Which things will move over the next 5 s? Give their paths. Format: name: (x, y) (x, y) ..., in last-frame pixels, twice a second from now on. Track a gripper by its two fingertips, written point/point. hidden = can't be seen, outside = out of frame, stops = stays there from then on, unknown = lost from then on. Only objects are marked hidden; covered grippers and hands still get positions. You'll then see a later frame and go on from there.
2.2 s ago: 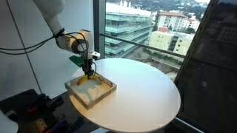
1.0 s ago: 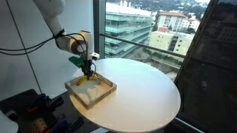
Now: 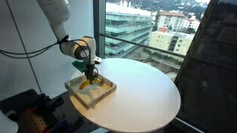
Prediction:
gripper: (91, 84)/(89, 81) (92, 85)/(88, 81) (93, 86)/(87, 81) (93, 83)/(88, 78) (94, 80)/(88, 75) (93, 76)/(87, 72) (93, 74)/(87, 69) (94, 74)/(88, 69) stops

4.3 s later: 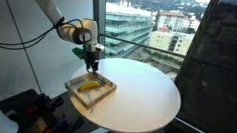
gripper: (94, 75)/(89, 69) (94, 75)/(89, 69) (96, 73)/(90, 68) (96, 69)/(91, 64) (94, 67)/(89, 62) (93, 64)/(88, 59) (92, 63)/(87, 57) (91, 62)/(86, 57) (89, 61)/(83, 55) (86, 61)/(79, 55) (83, 62)/(76, 56)

